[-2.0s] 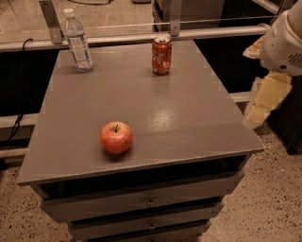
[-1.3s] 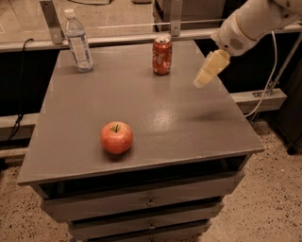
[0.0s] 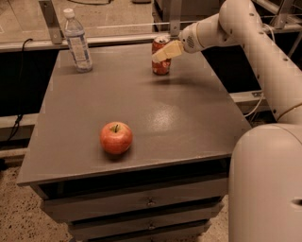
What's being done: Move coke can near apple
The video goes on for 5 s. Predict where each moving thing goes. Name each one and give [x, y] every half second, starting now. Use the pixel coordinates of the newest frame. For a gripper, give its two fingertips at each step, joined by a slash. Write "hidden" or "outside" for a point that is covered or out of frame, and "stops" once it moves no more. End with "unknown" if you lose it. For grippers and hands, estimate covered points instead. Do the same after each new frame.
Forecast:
red coke can: [161, 55] [161, 55] [163, 53] [164, 53] [163, 59] [154, 72] [145, 83] [136, 94] [127, 101] [121, 108] [106, 109]
red apple: [116, 138] [116, 138] [116, 138] [116, 138] [116, 138] [116, 138] [116, 138] [116, 138] [114, 140] [115, 145] [127, 148]
robot gripper with yellow fingers: [154, 59]/[166, 38] [150, 57]/[159, 41] [153, 52]/[159, 43] [155, 51]/[159, 42] [154, 58]/[159, 46] [145, 72]/[150, 59] [136, 84]/[141, 71] [127, 95]/[132, 81] [118, 104]/[123, 89] [113, 114]/[118, 92] [117, 125]/[120, 84]

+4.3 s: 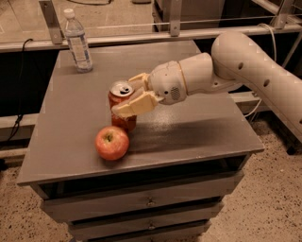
red coke can: [123, 106] [113, 109] [93, 110] [76, 110] stops
red apple: [112, 143] [122, 148] [136, 150] [127, 149] [132, 151] [132, 144] [131, 147] [126, 151] [132, 147] [131, 146] [128, 148]
robot gripper with yellow fingers: [113, 111]/[118, 94] [115, 121]/[119, 87] [122, 132]/[122, 78] [124, 131]/[125, 77] [129, 128]/[132, 75] [132, 120]/[137, 70] [129, 114]/[137, 66] [108, 107]/[123, 65] [85, 102]/[106, 66] [70, 106]/[91, 70] [62, 114]/[83, 79]

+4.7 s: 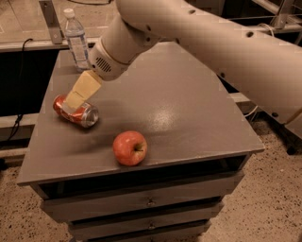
red coke can: [76, 111] [76, 111] [76, 110] [76, 110] [82, 106] [93, 101] [108, 101] [118, 104] [121, 107] [123, 109] [123, 113]
robot gripper with yellow fingers: [65, 108]/[86, 73] [60, 117]/[81, 82] [62, 121]/[79, 91] [66, 122]/[78, 100] [75, 118]/[84, 99] [88, 112]/[97, 94] [102, 112]/[110, 94] [112, 115]/[120, 97] [115, 117]/[124, 99] [117, 119]/[126, 102] [116, 123]/[126, 104]

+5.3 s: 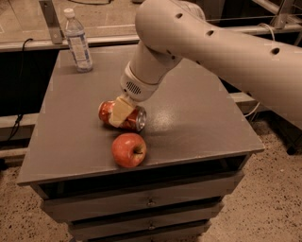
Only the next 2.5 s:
robot gripper with yellow fingers: [114, 126]/[126, 105] [108, 132]/[128, 97] [112, 128]/[131, 93] [142, 105]/[162, 70] [170, 85]/[193, 48] [188, 73]/[213, 34]

